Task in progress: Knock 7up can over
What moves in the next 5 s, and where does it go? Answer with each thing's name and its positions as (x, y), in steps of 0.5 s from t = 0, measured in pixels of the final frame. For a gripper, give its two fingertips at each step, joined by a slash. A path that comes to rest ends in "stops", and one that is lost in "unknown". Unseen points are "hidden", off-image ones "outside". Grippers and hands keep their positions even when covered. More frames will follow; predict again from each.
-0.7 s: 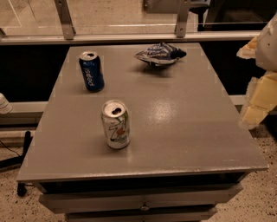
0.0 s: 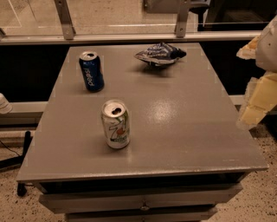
white 7up can: (116, 124) (116, 124) (116, 124) (116, 124) (116, 124) (116, 124) (116, 124) (116, 124) (116, 124) (118, 118) (124, 102)
robot gripper: (242, 126)/(238, 54) (211, 138)/(216, 68) (180, 151)/(194, 82) (157, 158)/(177, 91) (148, 156)/(171, 89) (140, 154)/(164, 87) (129, 152)/(154, 91) (118, 150)/(142, 96) (107, 147)/(131, 102) (111, 131)/(126, 107) (118, 115)/(132, 91)

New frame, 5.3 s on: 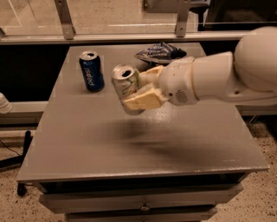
white 7up can: (129, 89) (135, 89) (141, 109) (154, 124) (169, 125) (167, 122) (165, 118) (164, 116) (164, 116) (163, 114) (163, 113)
robot gripper: (124, 102)/(136, 77) (131, 101)/(140, 78) (140, 121)/(145, 97) (155, 135)/(157, 112) (171, 135)/(170, 113) (168, 134)/(169, 109) (166, 133)/(169, 104) (165, 134)/(170, 99) (165, 137)/(172, 90) (190, 135)/(205, 73) (228, 133)/(243, 68)

